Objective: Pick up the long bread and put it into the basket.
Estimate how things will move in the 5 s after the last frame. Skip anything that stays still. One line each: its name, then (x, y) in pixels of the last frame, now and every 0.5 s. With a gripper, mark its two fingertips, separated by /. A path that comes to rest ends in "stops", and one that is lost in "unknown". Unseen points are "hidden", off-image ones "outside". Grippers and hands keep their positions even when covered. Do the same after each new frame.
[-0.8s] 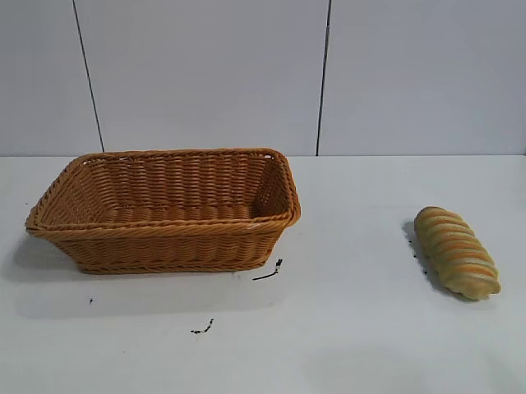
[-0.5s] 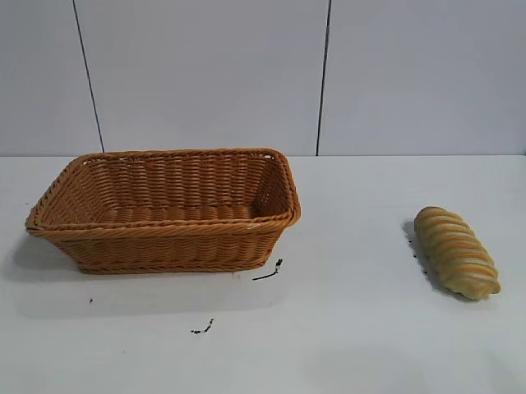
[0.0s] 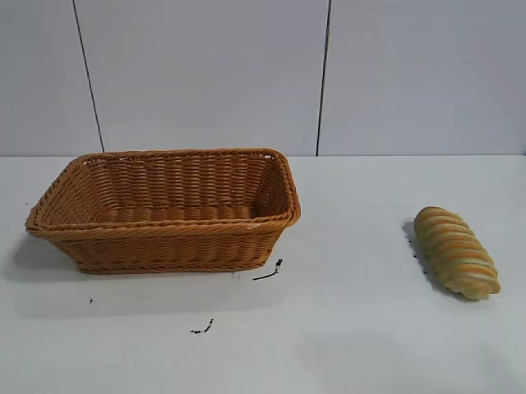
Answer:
long striped bread: (456, 252) (456, 252) (456, 252) (456, 252) (456, 252) (457, 251) (466, 215) (420, 143) (339, 89) (194, 111) (160, 160)
black robot gripper: outside outside outside (445, 200)/(524, 197) (416, 240)/(491, 236) (411, 260)/(486, 255) (445, 218)/(477, 212) (402, 151)/(430, 140) (323, 101)/(349, 87) (187, 129)/(202, 115) (159, 183)/(169, 167)

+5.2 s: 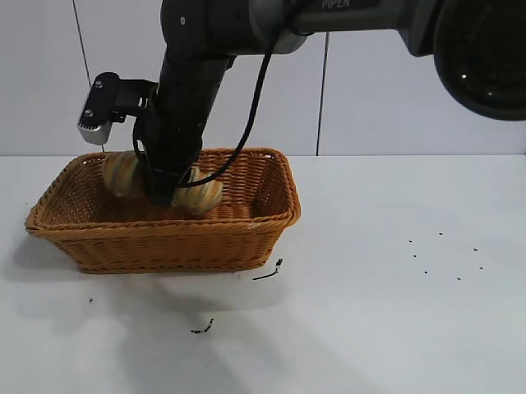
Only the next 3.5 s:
long striped bread: (162, 182) (156, 217) stops
black robot gripper: (161, 206)/(171, 189) (164, 202)/(180, 189) (163, 141)/(182, 126) (265, 124)/(305, 115) (368, 107)/(428, 104) outside outside outside

